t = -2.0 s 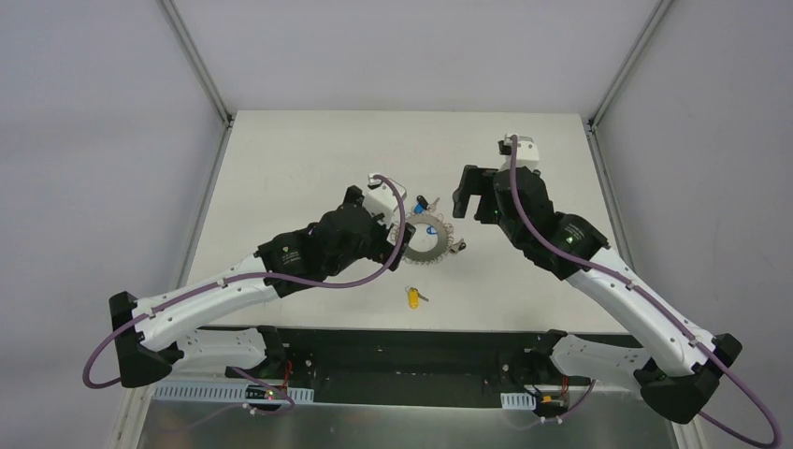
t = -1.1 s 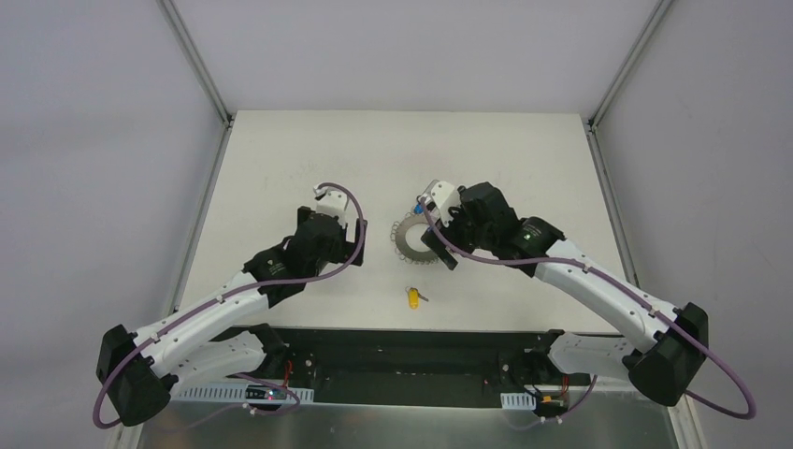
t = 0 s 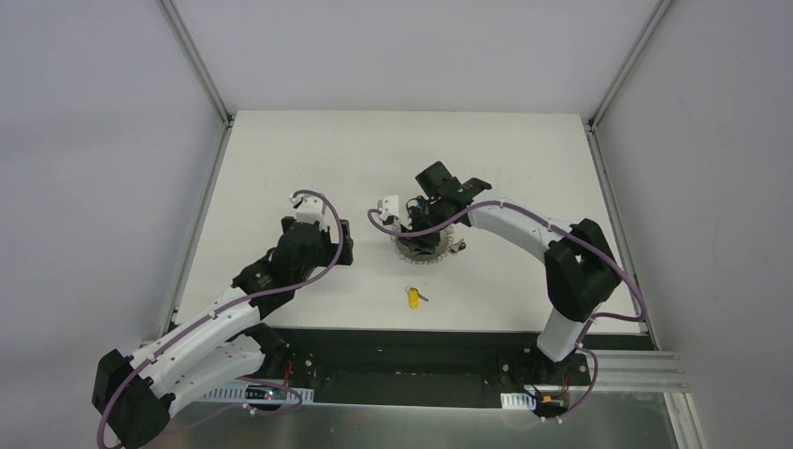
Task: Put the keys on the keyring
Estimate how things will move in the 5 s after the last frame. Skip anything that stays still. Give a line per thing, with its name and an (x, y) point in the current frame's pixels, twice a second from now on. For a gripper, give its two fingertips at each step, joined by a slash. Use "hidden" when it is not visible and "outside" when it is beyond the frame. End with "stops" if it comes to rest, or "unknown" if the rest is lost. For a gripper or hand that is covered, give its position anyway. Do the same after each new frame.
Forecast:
large metal keyring disc: (424, 237) (424, 237) (424, 237) (424, 237) (424, 237) (424, 239) (423, 241) (418, 243) (407, 255) (401, 262) (390, 280)
robot's left gripper: (314, 236)/(350, 240) (312, 236)/(349, 239) (310, 235)/(347, 237) (308, 236)/(346, 238) (308, 236)/(346, 238) (308, 236)/(346, 238) (308, 237)/(346, 238) (315, 235)/(350, 238) (337, 231)/(367, 240) (349, 222)/(375, 236) (370, 229)/(388, 249)
robot's right gripper: (410, 255)/(409, 240) (406, 259)/(404, 247) (402, 258)/(400, 246) (402, 259)/(399, 249) (402, 257)/(400, 250) (402, 257)/(402, 256) (402, 257)/(402, 257) (399, 252)/(399, 251) (399, 239)/(399, 239) (400, 239)/(400, 239) (398, 249)/(398, 249)

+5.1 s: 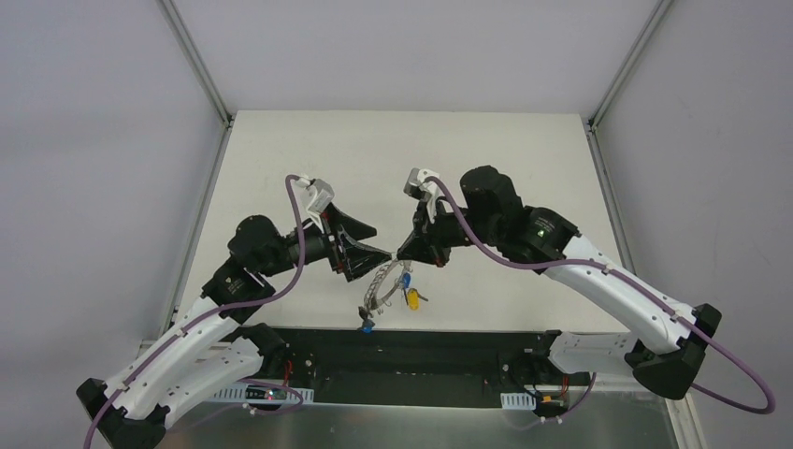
large metal keyring disc: (387, 287) (393, 295) (394, 291) (393, 289) (388, 294) (392, 294) (391, 288) (395, 289) (394, 292) (389, 292) (400, 300)
robot's left gripper: (377, 229)/(391, 252) (392, 247)/(394, 265) (395, 257)/(395, 264) (395, 261)/(395, 262) (395, 259)/(395, 260) (394, 260)/(394, 260) (393, 259)/(393, 259) (393, 259)/(393, 260) (393, 260)/(393, 260) (392, 262)/(392, 263) (378, 248)/(379, 272)
robot's right gripper: (398, 254)/(398, 254) (400, 265)/(400, 265) (398, 263)/(398, 263) (398, 264)/(398, 264) (398, 262)/(398, 261) (397, 263)/(397, 260) (400, 265)/(401, 260) (399, 269)/(401, 260) (394, 272)/(395, 264) (393, 270)/(393, 270) (405, 279)/(405, 279)

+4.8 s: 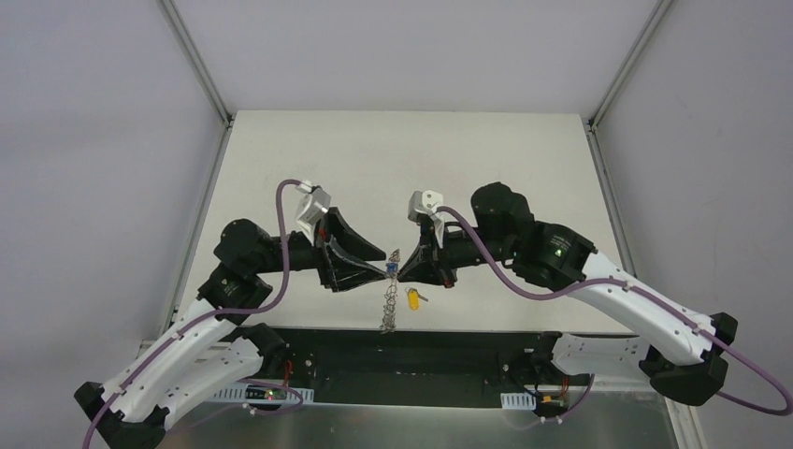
large metal keyring disc: (390, 294) (420, 314) (438, 311) (435, 305) (443, 289) (457, 281) (445, 308) (457, 301) (451, 305) (451, 307) (452, 313)
robot's left gripper: (386, 254)/(386, 271) (380, 240)/(388, 265) (379, 245)/(394, 262) (383, 249)/(399, 263) (389, 264)/(404, 274) (396, 274)/(409, 284) (407, 281)/(415, 289) (414, 283)/(417, 288) (412, 285)/(415, 290) stops
robot's right gripper: (398, 276)/(398, 276) (425, 294)/(425, 293) (439, 299)/(439, 299) (436, 293)/(436, 293) (449, 263)/(450, 263) (463, 265)/(463, 265) (462, 285)/(462, 285) (468, 289)/(468, 289) stops

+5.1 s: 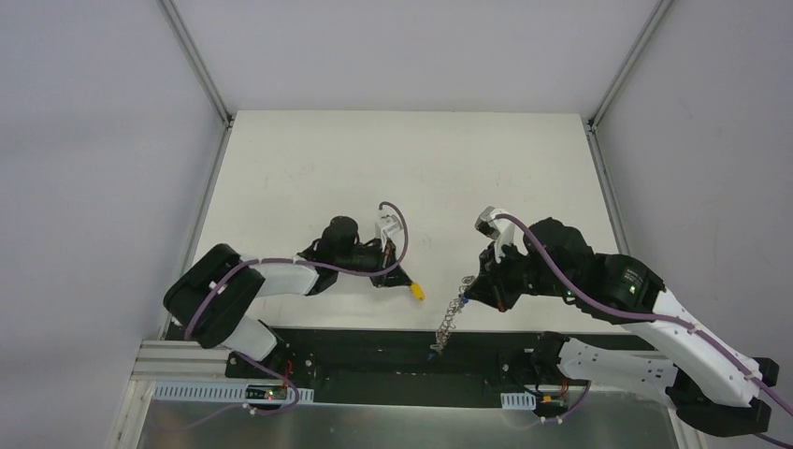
large metal keyring disc: (452, 315) (452, 296) (448, 288) (452, 285) (447, 283) (427, 284) (421, 284) (420, 291) (419, 291) (418, 294) (419, 298)
key with yellow tag: (416, 290) (415, 277) (405, 252) (389, 247) (402, 276) (414, 282) (414, 284) stops
robot's left gripper: (413, 281)/(413, 281) (415, 274)/(415, 275) (393, 251)/(394, 251) (395, 258)/(396, 259) (408, 263)/(409, 264) (416, 272)/(416, 273) stops
robot's right gripper: (466, 292)/(466, 292) (462, 278)/(462, 278) (463, 270)/(463, 269) (466, 266)/(466, 266) (461, 260)/(462, 260) (438, 266)/(438, 266) (429, 265)/(429, 265) (426, 269)/(426, 269) (423, 272)/(423, 272) (422, 276)/(422, 276) (423, 280)/(423, 280)

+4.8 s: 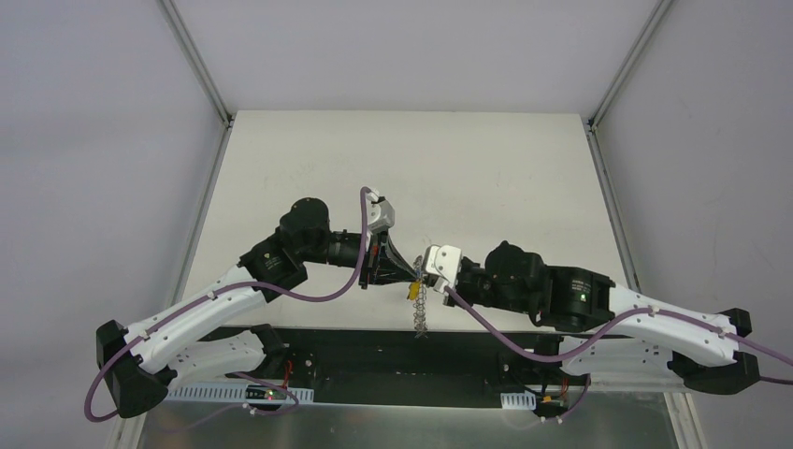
large metal keyring disc: (420, 296) (418, 300) (419, 304) (419, 301) (419, 303) (424, 307) (421, 314) (419, 312) (420, 312) (419, 310) (419, 304)
robot's left gripper: (418, 274)/(418, 275) (418, 275)/(418, 276) (418, 275)/(418, 276) (419, 275)/(419, 277) (419, 281)/(419, 284) (412, 275)/(411, 287) (416, 273)/(415, 285) (417, 282)/(414, 293) (420, 282)/(417, 292) (421, 290)/(420, 294) (422, 284)/(422, 285)

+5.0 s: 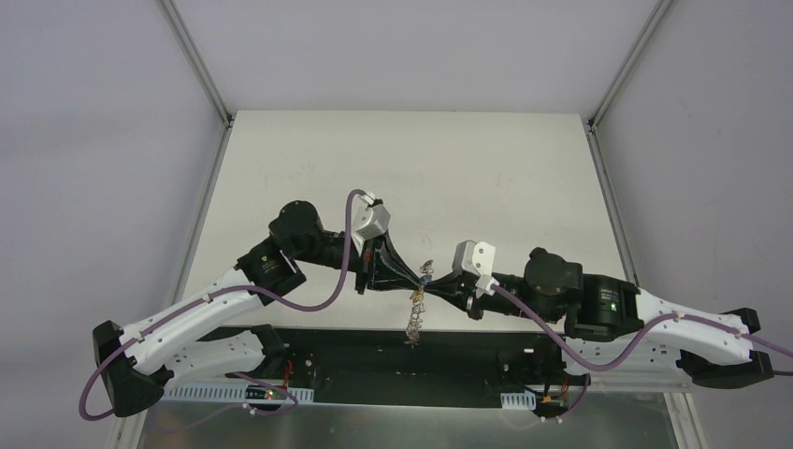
large metal keyring disc: (419, 304) (417, 307) (410, 299) (392, 301) (402, 311) (401, 313) (398, 311) (399, 313) (401, 315) (402, 318) (404, 309)
key with yellow tag: (416, 296) (413, 294) (406, 290) (386, 294) (390, 299) (390, 302) (393, 304) (392, 306) (392, 305) (394, 306) (400, 302)
robot's left gripper: (422, 283)/(422, 284) (419, 282)/(419, 283) (413, 271)/(413, 271) (394, 281)/(394, 282) (397, 290)/(398, 291) (398, 293)/(398, 294) (398, 293)/(398, 294) (399, 293)/(400, 294) (399, 294)/(399, 295) (397, 285)/(396, 295) (401, 285)/(400, 296)
robot's right gripper: (424, 286)/(424, 286) (426, 287)/(430, 275) (417, 273)/(430, 250) (416, 255)/(423, 240) (417, 300)/(418, 284) (404, 292)/(404, 275) (400, 293)/(400, 277) (398, 293)/(398, 284) (398, 291)/(398, 290) (403, 293)/(403, 293) (407, 289)/(407, 289)

